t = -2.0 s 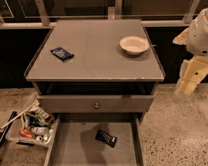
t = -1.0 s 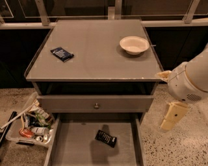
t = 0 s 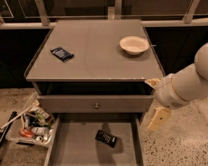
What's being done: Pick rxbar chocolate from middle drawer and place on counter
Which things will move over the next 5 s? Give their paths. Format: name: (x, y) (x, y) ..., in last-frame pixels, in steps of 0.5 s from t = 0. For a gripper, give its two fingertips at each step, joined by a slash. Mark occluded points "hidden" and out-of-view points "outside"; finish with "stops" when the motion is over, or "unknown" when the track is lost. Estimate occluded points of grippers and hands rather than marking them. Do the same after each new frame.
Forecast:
robot gripper with yellow fingers: (145, 81)/(148, 129) (142, 88)/(143, 134) (139, 98)/(139, 143) (136, 103)/(136, 147) (130, 111)/(129, 154) (123, 119)/(121, 160) (119, 121)/(116, 160) (120, 121)/(116, 159) (120, 122)/(115, 159) (116, 123)/(112, 158) (114, 123)/(109, 157)

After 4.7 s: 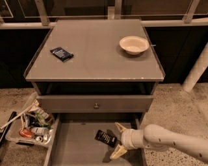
black rxbar chocolate bar: (106, 138) (106, 138) (106, 138) (106, 138) (106, 138) (106, 138) (106, 137) (106, 136) (106, 136) (106, 135) (107, 133)
robot gripper with yellow fingers: (115, 123)/(111, 158) (114, 123)/(109, 156) (113, 124)/(107, 155) (113, 125)/(106, 155) (113, 126)/(106, 155) (111, 129)/(105, 148) (109, 131)/(105, 144) (109, 132)/(106, 141) (109, 131)/(106, 141) (109, 131)/(106, 141) (109, 128)/(107, 139)

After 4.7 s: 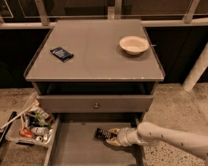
black rxbar chocolate bar: (106, 135) (107, 132) (111, 126) (116, 121) (120, 113) (120, 114) (118, 109) (116, 99) (113, 88) (111, 76) (109, 63)
robot gripper with yellow fingers: (109, 131)/(106, 141) (110, 127)/(108, 138) (113, 121)/(112, 133) (118, 115)/(117, 127) (121, 108)/(120, 121) (121, 108)/(120, 121) (119, 102)/(119, 117) (117, 92)/(117, 107) (115, 80)/(114, 95) (112, 68)/(112, 83) (110, 55)/(109, 70)

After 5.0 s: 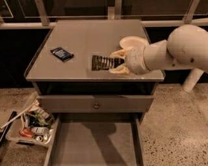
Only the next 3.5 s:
black rxbar chocolate bar: (109, 63) (103, 53) (101, 51) (100, 52) (100, 54) (100, 54) (100, 58) (100, 62)
robot gripper with yellow fingers: (110, 55)/(109, 70) (106, 47)/(104, 60) (104, 45)/(101, 56) (103, 46)/(100, 57) (104, 48)/(100, 58) (103, 48)/(100, 58) (103, 49)/(99, 62) (103, 50)/(98, 66)

